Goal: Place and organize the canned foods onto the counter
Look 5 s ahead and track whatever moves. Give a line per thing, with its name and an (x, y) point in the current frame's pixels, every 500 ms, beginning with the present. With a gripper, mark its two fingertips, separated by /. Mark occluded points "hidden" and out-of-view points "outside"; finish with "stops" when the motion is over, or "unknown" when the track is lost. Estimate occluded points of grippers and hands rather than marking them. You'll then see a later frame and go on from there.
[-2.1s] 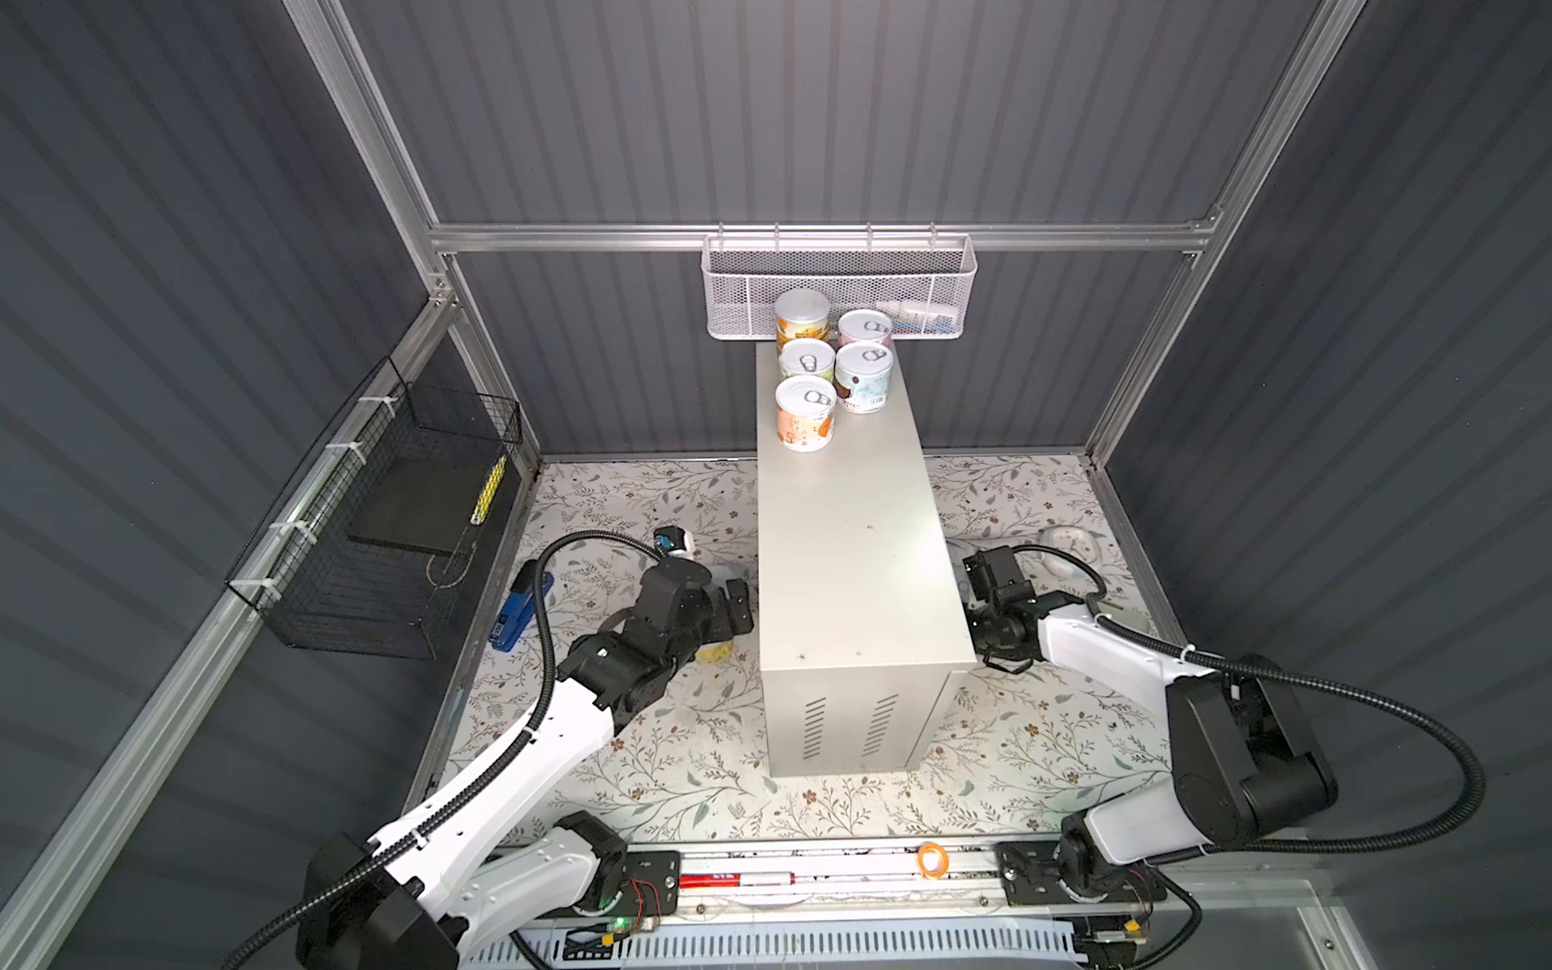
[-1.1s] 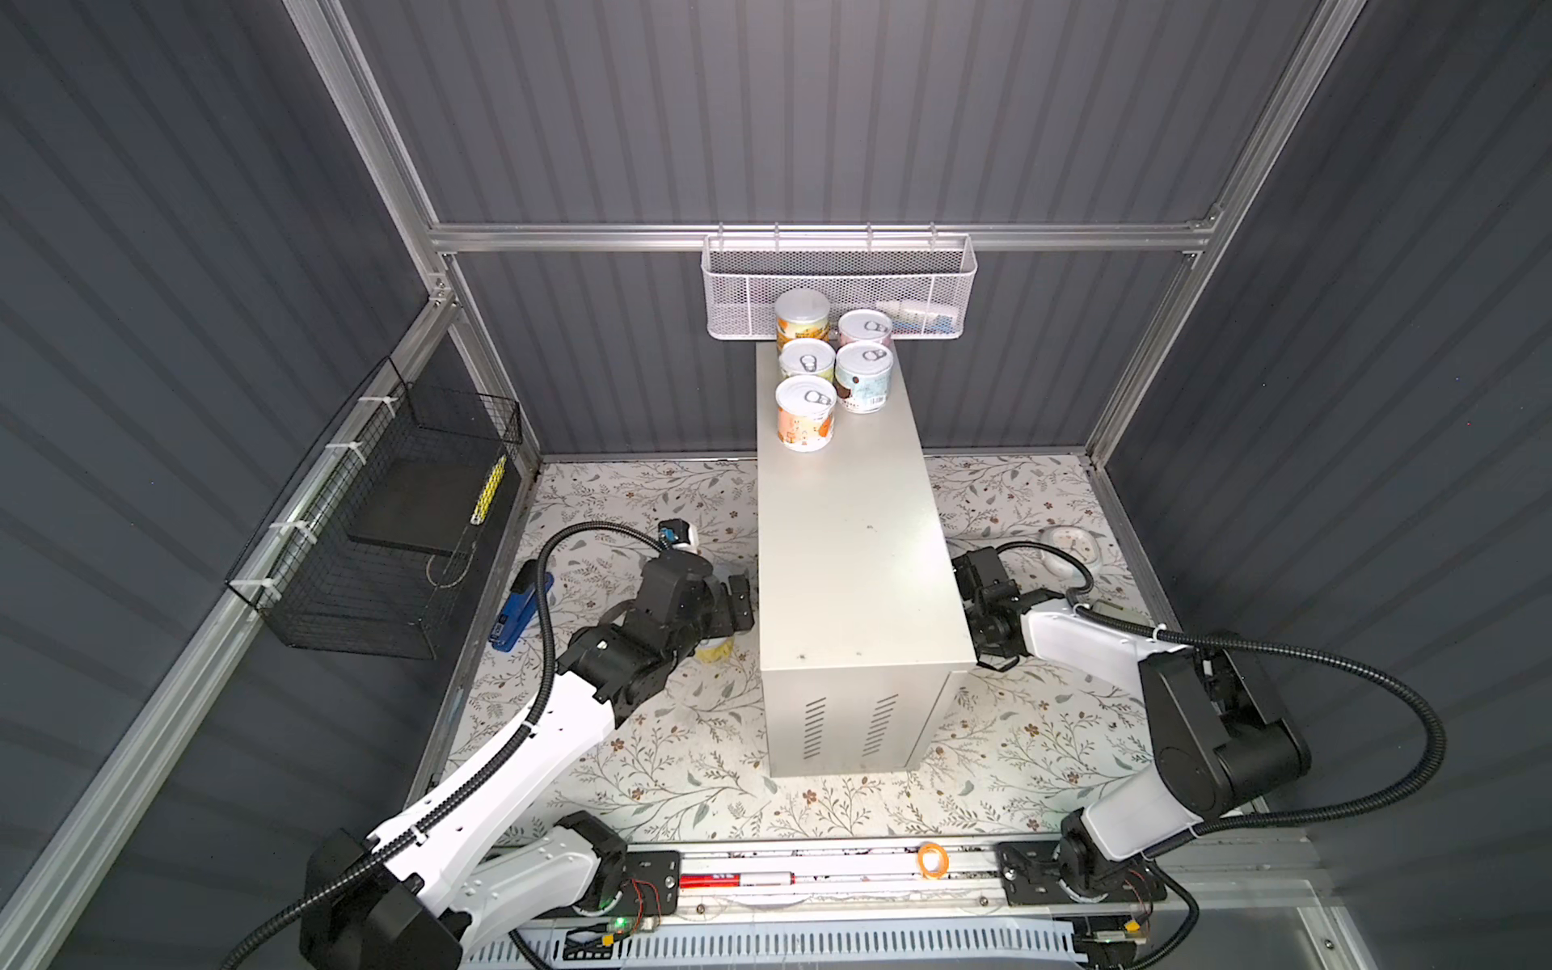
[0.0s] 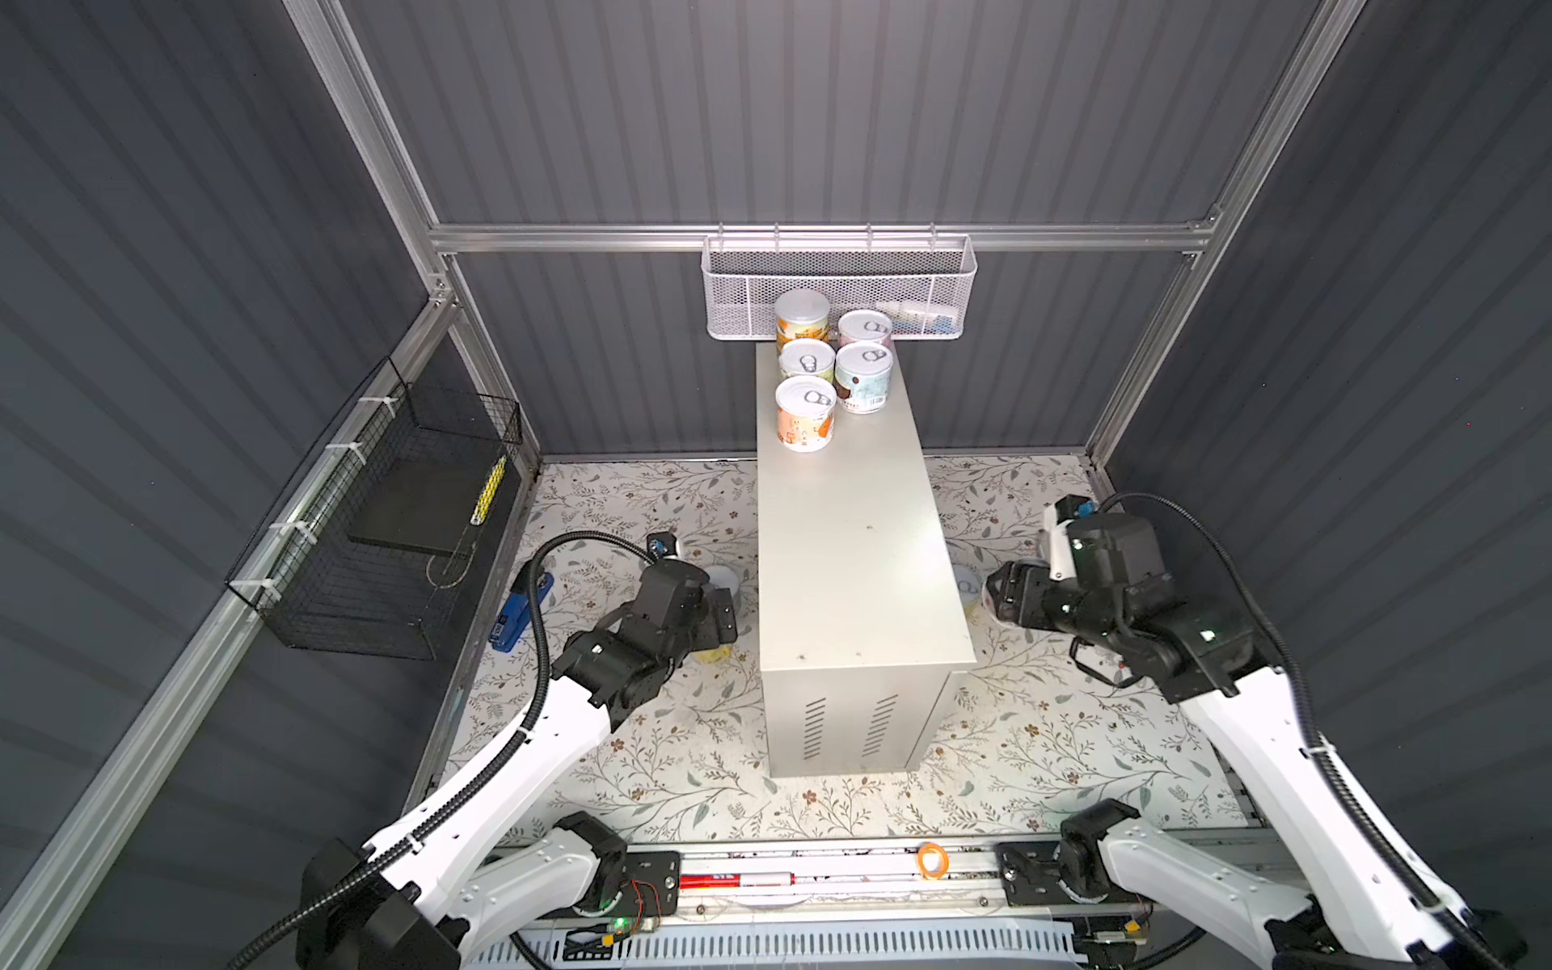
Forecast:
pink labeled can: hidden (992, 500) (944, 475) (911, 465) (887, 461) (883, 463) (883, 463) (885, 461) (885, 461) (880, 446) (874, 429)
robot's left gripper: (661, 607)/(725, 599) (650, 596)/(714, 587) (654, 590)/(719, 582) (657, 588)/(721, 580) (658, 586)/(721, 578) (663, 584)/(725, 575) (665, 580)/(727, 572) stops
robot's right gripper: (988, 577)/(1037, 583) (986, 494)/(1042, 492) (909, 460)/(963, 448) (874, 465)/(925, 452) (855, 455)/(906, 442) (843, 447)/(899, 434) (850, 423)/(910, 410) (889, 448)/(942, 433) (894, 501)/(922, 494) (883, 471)/(911, 467) (870, 456)/(899, 454)

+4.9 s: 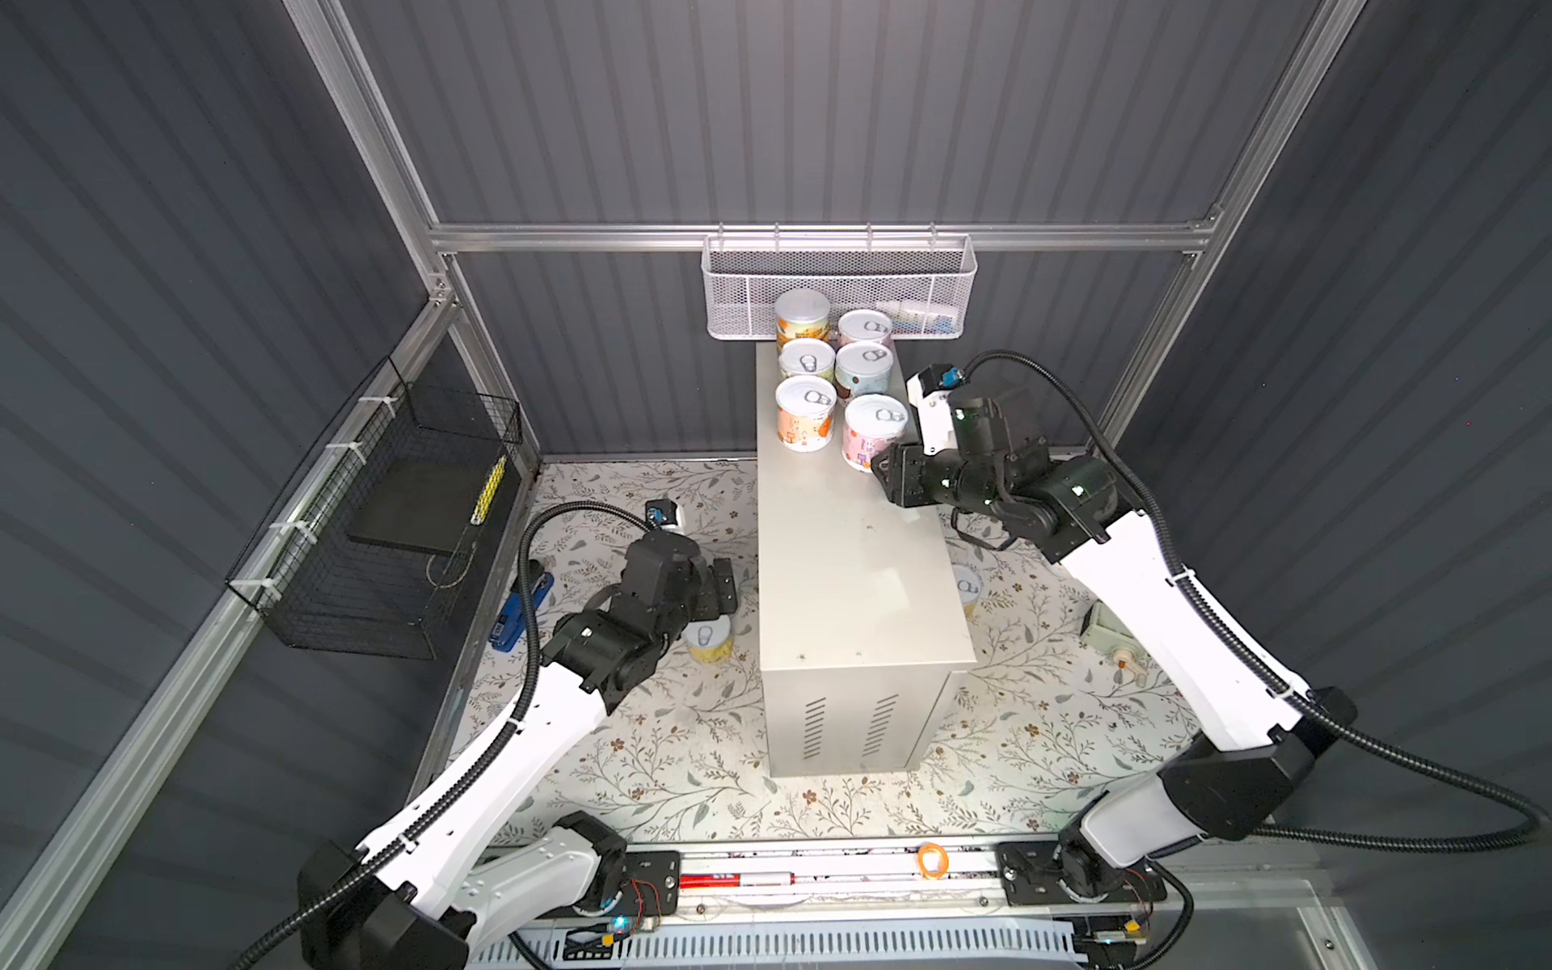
robot's left gripper: (666, 571)/(728, 566) (666, 574)/(728, 569) (666, 577)/(728, 573) (667, 586)/(729, 581) (664, 612)/(728, 604) (666, 640)/(727, 630) (680, 640)/(736, 630) (684, 647)/(733, 637) (687, 644)/(733, 633) (682, 647)/(726, 637) (657, 641)/(705, 631)
robot's right gripper: (872, 460)/(900, 458) (863, 440)/(892, 438) (861, 432)/(894, 430) (918, 472)/(971, 468) (984, 547)/(1046, 558) (963, 580)/(1019, 593) (961, 578)/(1017, 592) stops

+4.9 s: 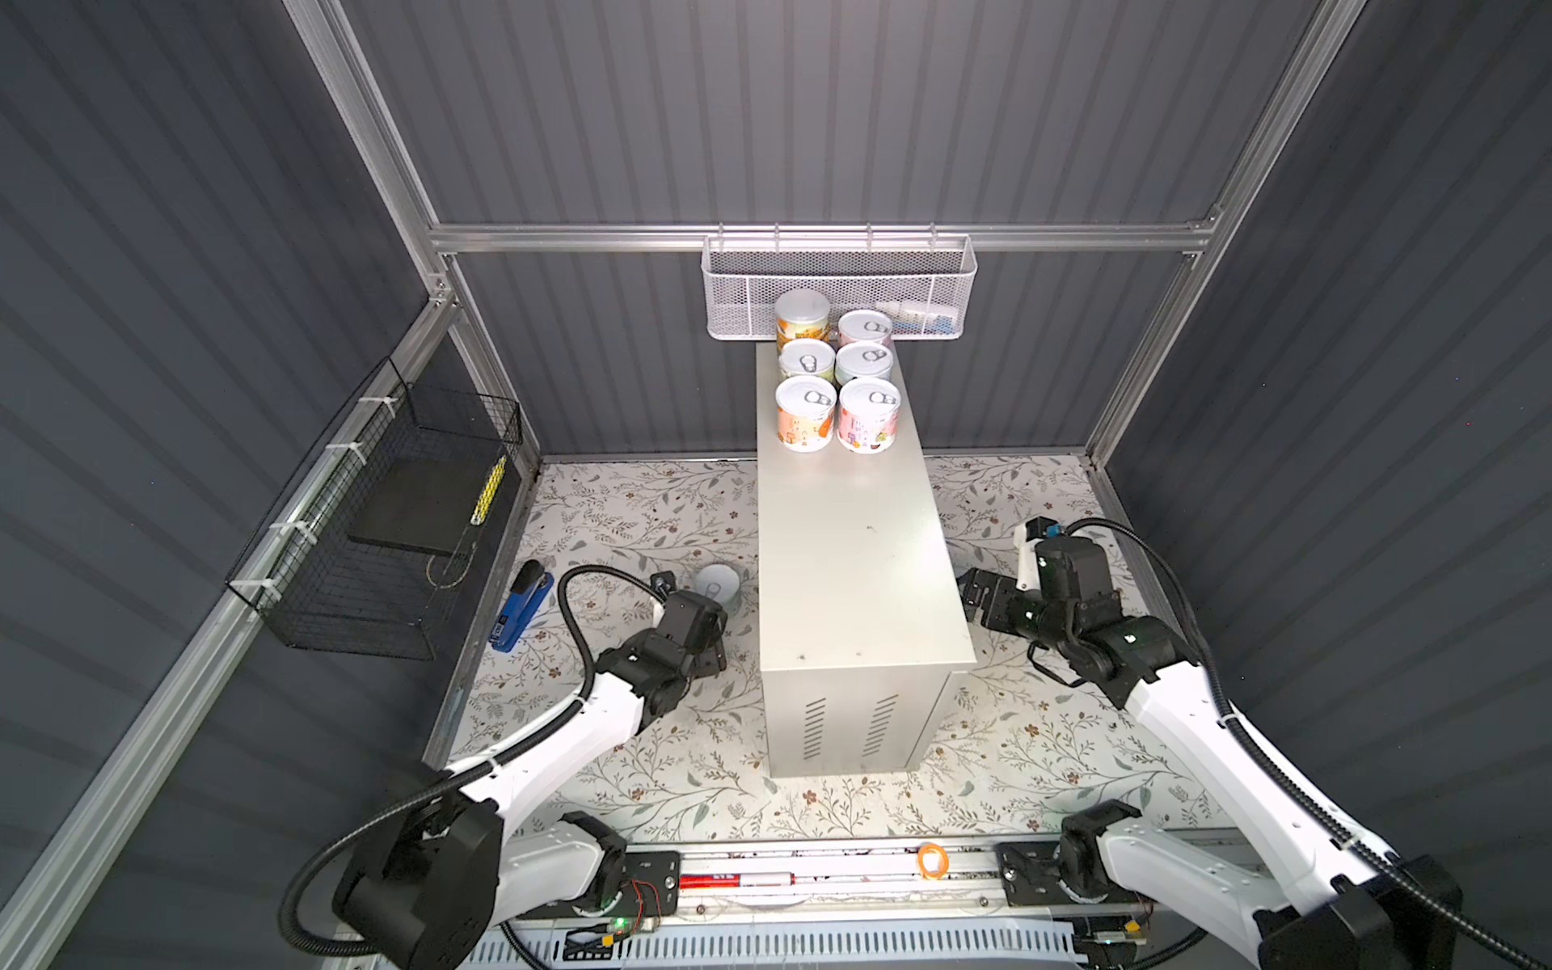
robot's left gripper: (663, 646)/(709, 636) (642, 566)/(698, 561) (655, 486)/(714, 489) (724, 468)/(782, 481) (769, 478)/(825, 496) (781, 471)/(837, 488) (792, 458)/(846, 474) (779, 459)/(851, 479) (761, 443)/(838, 464) (704, 433)/(789, 452) (614, 516)/(694, 514)

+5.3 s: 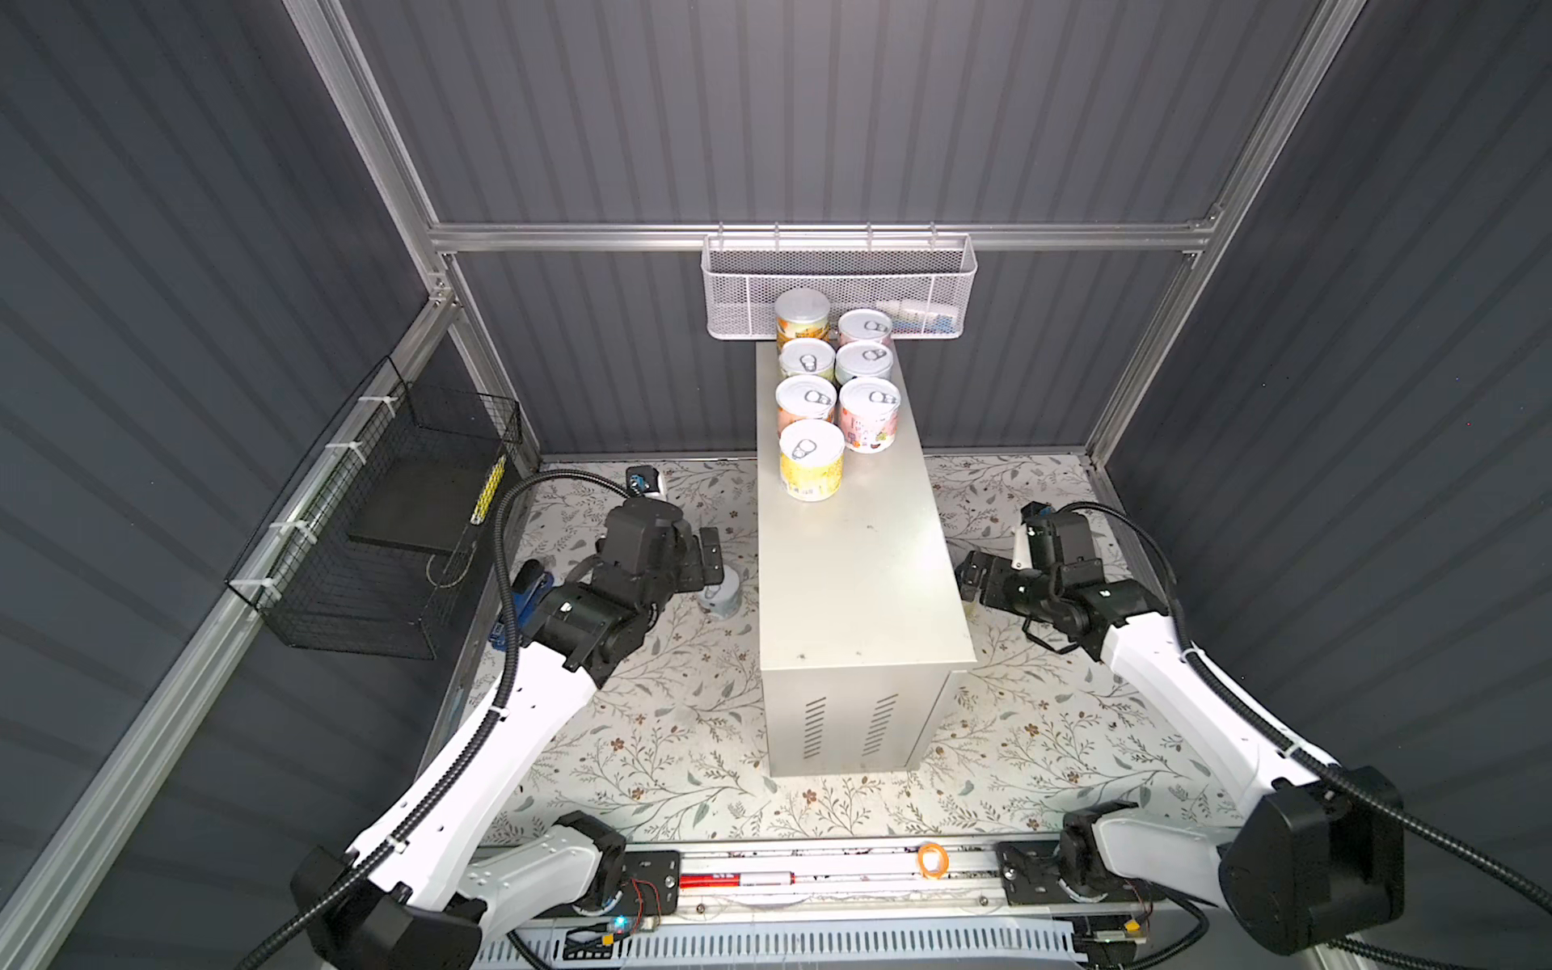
yellow labeled can: hidden hidden hidden hidden hidden (963, 589) (965, 592) (978, 586) (983, 545) (977, 483) (944, 466)
robot's left gripper: (639, 542)/(709, 536) (672, 546)/(736, 539) (677, 545)/(736, 533) (681, 545)/(739, 534) (681, 554)/(738, 543) (684, 559)/(741, 549) (689, 563)/(745, 552) (688, 559)/(743, 549) stops
robot's right gripper: (958, 568)/(1013, 582) (946, 569)/(998, 577) (937, 573)/(985, 578) (934, 571)/(977, 577) (934, 576)/(977, 582) (934, 576)/(976, 582) (932, 584)/(973, 590) (943, 587)/(982, 594) (986, 517)/(1034, 524) (976, 446)/(1032, 442) (910, 453)/(963, 439)

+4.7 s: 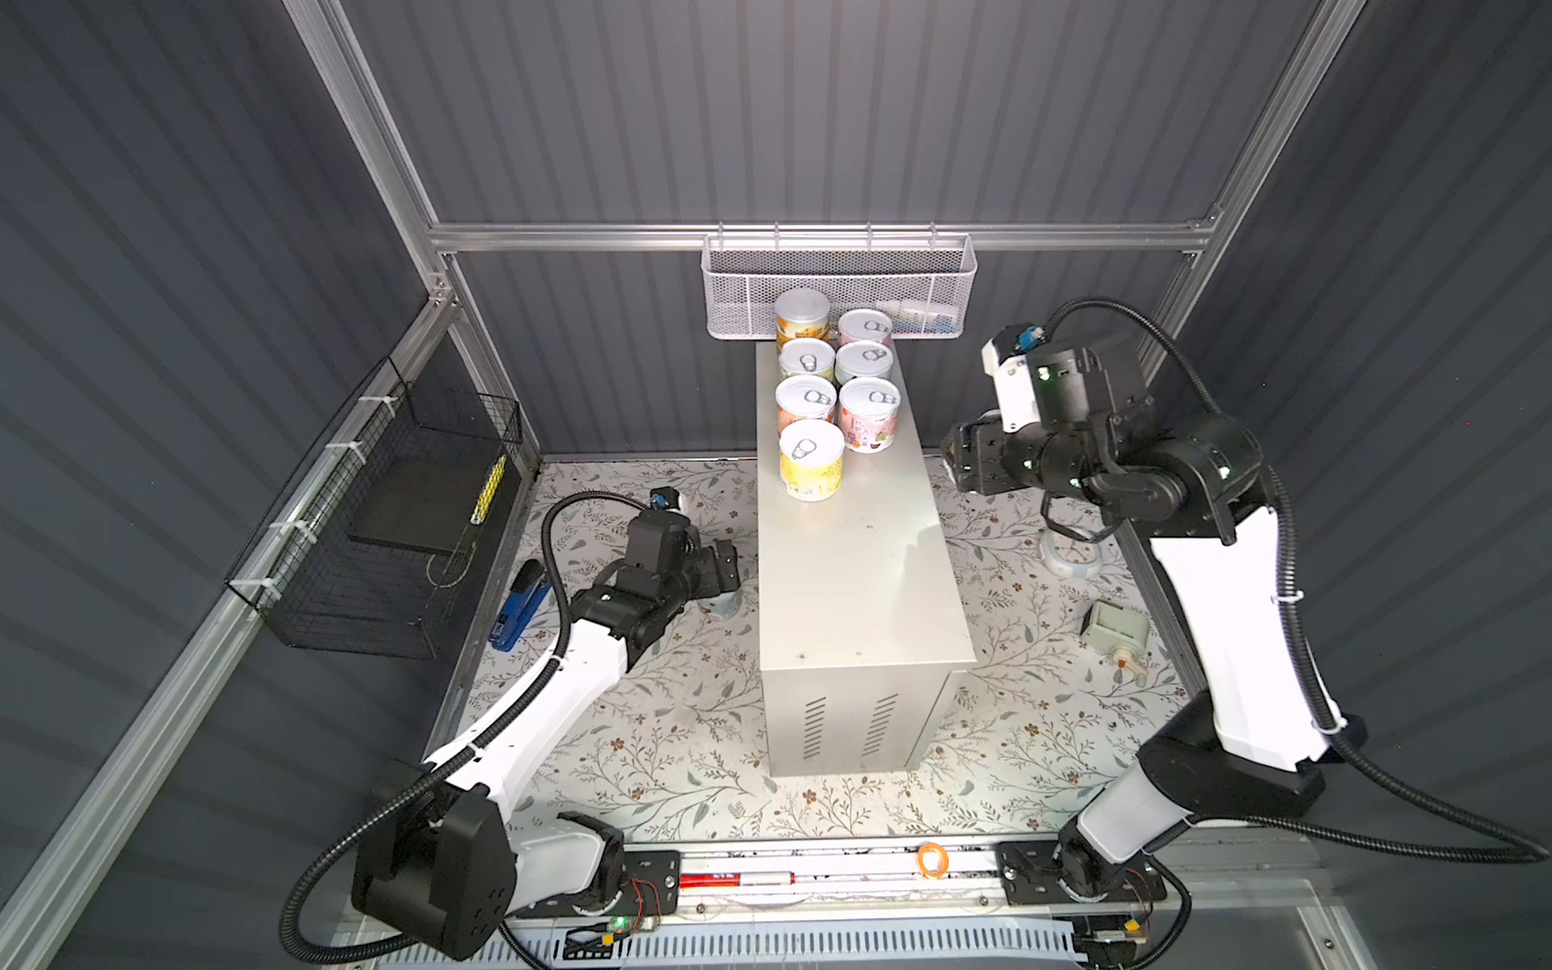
yellow labeled can: (975, 458) (924, 470) (895, 478) (895, 480) (895, 482) (895, 483) (895, 482) (897, 480) (890, 478) (878, 468) (875, 461)
robot's right gripper: (941, 445)/(996, 435) (889, 461)/(940, 446) (863, 473)/(911, 458) (859, 477)/(906, 461) (851, 472)/(902, 455) (852, 453)/(909, 434) (916, 476)/(957, 463) (904, 506)/(925, 499) (890, 503)/(912, 496) (874, 501)/(899, 494) (871, 490)/(899, 482)

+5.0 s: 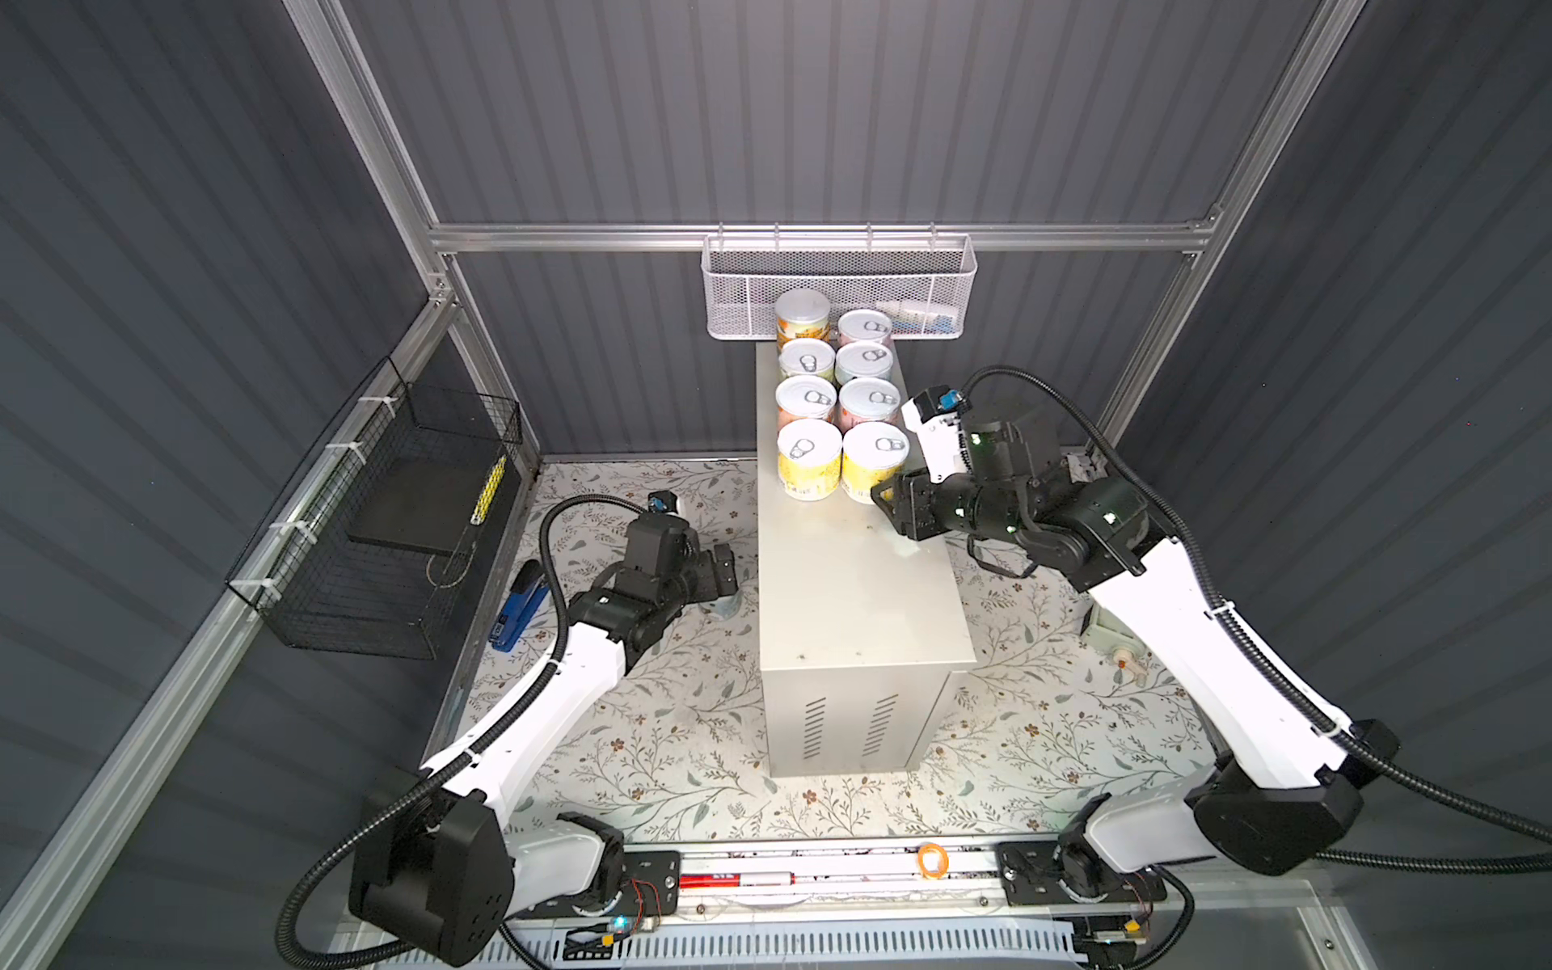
robot's left gripper: (672, 565)/(731, 557) (673, 569)/(733, 560) (668, 570)/(728, 562) (675, 579)/(734, 571) (688, 591)/(743, 585) (693, 592)/(745, 586) (693, 590)/(742, 585) (696, 591)/(738, 588) (681, 599)/(724, 595) (651, 587)/(700, 583) (617, 501)/(676, 503)
robot's right gripper: (871, 490)/(899, 482) (869, 484)/(901, 476) (947, 506)/(1002, 489) (981, 539)/(1042, 547) (974, 536)/(1032, 547) (970, 536)/(1028, 546) (967, 536)/(1024, 546) (961, 539)/(1018, 549) stops

